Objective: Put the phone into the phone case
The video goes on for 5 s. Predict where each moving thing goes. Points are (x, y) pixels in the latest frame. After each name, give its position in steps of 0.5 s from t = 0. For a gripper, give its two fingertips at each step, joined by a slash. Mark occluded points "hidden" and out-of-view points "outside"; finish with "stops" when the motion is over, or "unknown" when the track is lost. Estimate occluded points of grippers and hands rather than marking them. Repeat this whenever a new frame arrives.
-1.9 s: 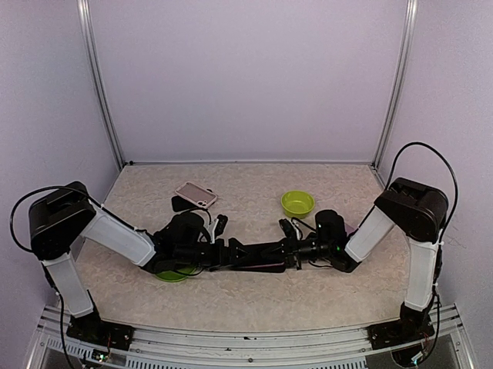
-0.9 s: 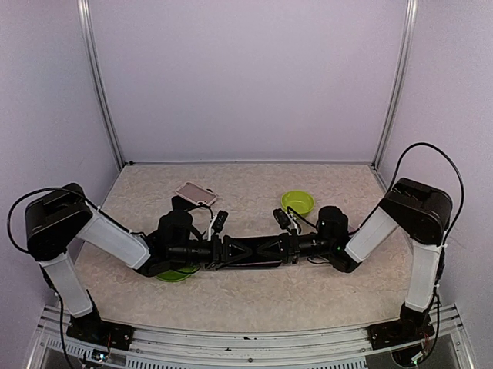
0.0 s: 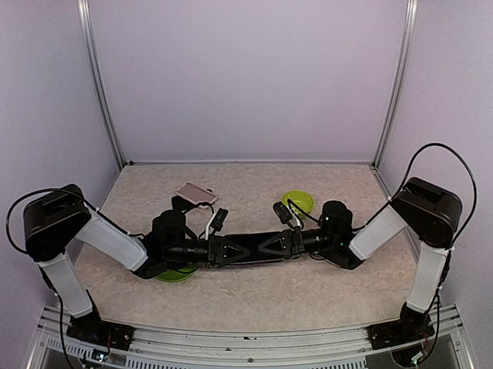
robot's right gripper: (259, 250)/(259, 250) (258, 251)/(259, 253) (267, 245)/(267, 247) (281, 237)/(283, 238) (290, 237)/(292, 237) (298, 238)/(292, 239) (293, 240)/(286, 240) (289, 240)/(285, 241) (284, 241)/(283, 241) (282, 237)/(281, 237) (282, 238)/(282, 238)

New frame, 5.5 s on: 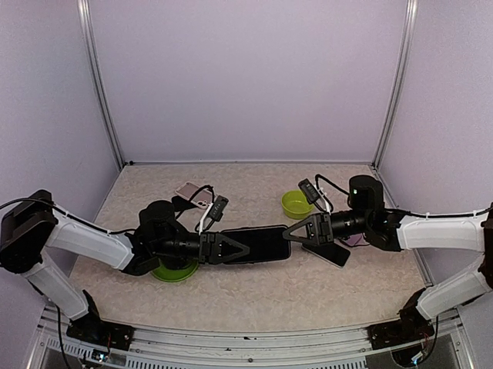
black phone in black case: (256, 245) (251, 238) (251, 236) (252, 238) (253, 238) (255, 238) (251, 238) (254, 244) (255, 248) (255, 250) (261, 249)
robot's left gripper: (249, 250)/(249, 250) (245, 240)/(245, 241) (245, 240)/(245, 241) (246, 243)/(246, 243) (247, 245)/(247, 246) (247, 242)/(247, 243) (244, 243)/(245, 243) (247, 249)/(248, 250) (248, 253)/(249, 253) stops
robot's right gripper: (283, 236)/(283, 235) (286, 236)/(286, 234) (286, 242)/(284, 240) (283, 246)/(282, 245) (283, 249)/(283, 248) (291, 247)/(289, 245) (296, 241)/(292, 236) (286, 230)/(289, 227) (285, 231)/(286, 229) (281, 235)/(281, 235) (289, 232)/(289, 233)

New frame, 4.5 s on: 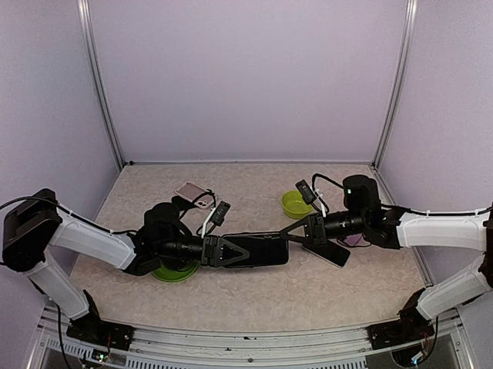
black phone in black case: (255, 250) (261, 249) (254, 250) (253, 252) (252, 253) (250, 257) (249, 261) stops
robot's left gripper: (248, 255)/(249, 255) (252, 253)/(252, 253) (246, 254)/(247, 254) (247, 257)/(247, 257) (246, 257)/(247, 257) (247, 258)/(248, 258) (244, 265)/(245, 265) (247, 265)/(248, 265) stops
robot's right gripper: (281, 236)/(281, 235) (290, 232)/(290, 232) (300, 227)/(297, 228) (285, 231)/(287, 231) (277, 244)/(279, 243) (284, 242)/(284, 242) (276, 245)/(284, 239) (260, 283)/(272, 250) (258, 279)/(269, 243) (248, 279)/(258, 243) (249, 280)/(258, 245)

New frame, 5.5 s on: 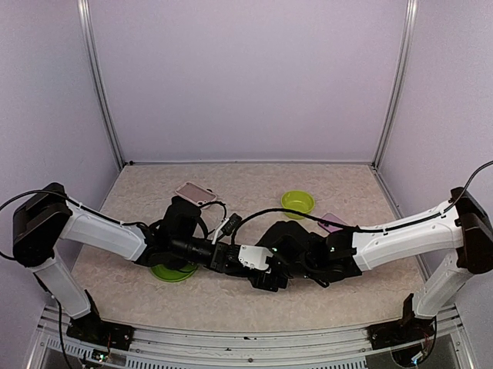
black phone in black case: (252, 261) (256, 259) (261, 254) (267, 237) (273, 221) (267, 209) (261, 198) (263, 197) stops
robot's left gripper: (249, 266)/(250, 266) (247, 257)/(251, 258) (237, 245)/(241, 247) (215, 219)/(225, 223) (164, 204)/(184, 199) (151, 211)/(173, 202) (148, 210)/(169, 199) stops
robot's right gripper: (250, 278)/(257, 249) (251, 272)/(260, 243) (258, 268)/(270, 240) (269, 249)/(285, 224) (269, 233)/(289, 215) (255, 217)/(278, 206) (250, 197)/(273, 193) (252, 188)/(274, 188) (256, 188)/(277, 190) stops

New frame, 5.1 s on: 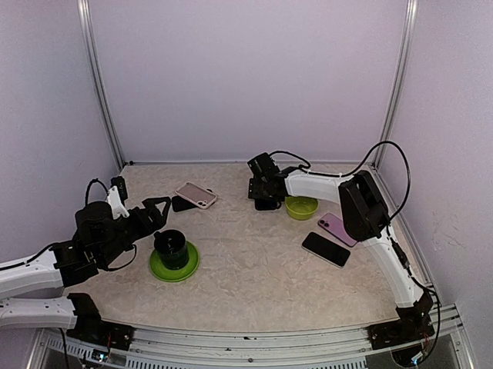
pink phone case: (196, 195) (196, 195) (196, 195) (196, 195) (196, 195) (196, 195) (196, 195) (197, 194) (199, 194) (207, 199) (221, 216)
robot's left gripper: (148, 210)/(169, 199) (148, 210)/(168, 199) (149, 211)/(170, 201) (152, 213)/(176, 202) (150, 213)/(173, 201) (143, 211)/(165, 199) (141, 213)/(163, 201) (139, 214)/(162, 201) (138, 211)/(160, 198) stops
robot's right gripper: (256, 190)/(276, 192) (256, 191)/(278, 193) (254, 183)/(277, 185) (234, 168)/(258, 162) (207, 202)/(222, 182) (210, 213)/(217, 192) (201, 215)/(204, 196) (203, 211)/(204, 200) (204, 207)/(204, 205) (213, 209)/(213, 207) (226, 223)/(226, 221)

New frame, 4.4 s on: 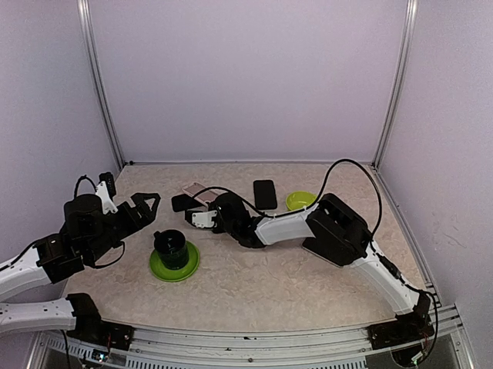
pink phone case: (203, 195) (218, 212) (234, 230) (266, 251) (270, 256) stops
robot's left gripper: (136, 210)/(158, 196) (138, 209)/(160, 196) (145, 210)/(166, 197) (149, 210)/(170, 197) (154, 212)/(176, 200) (154, 212)/(176, 200) (156, 210)/(177, 198) (160, 210)/(181, 199) (167, 215)/(188, 206) (205, 233)/(230, 234) (235, 259)/(260, 264)
robot's right gripper: (210, 209)/(210, 206) (221, 215)/(222, 212) (245, 250)/(245, 247) (272, 269)/(273, 266) (276, 279)/(278, 273) (274, 289)/(282, 264) (291, 262)/(307, 239) (300, 257)/(315, 241) (285, 247)/(298, 234) (293, 253)/(310, 238) (294, 256)/(314, 240)

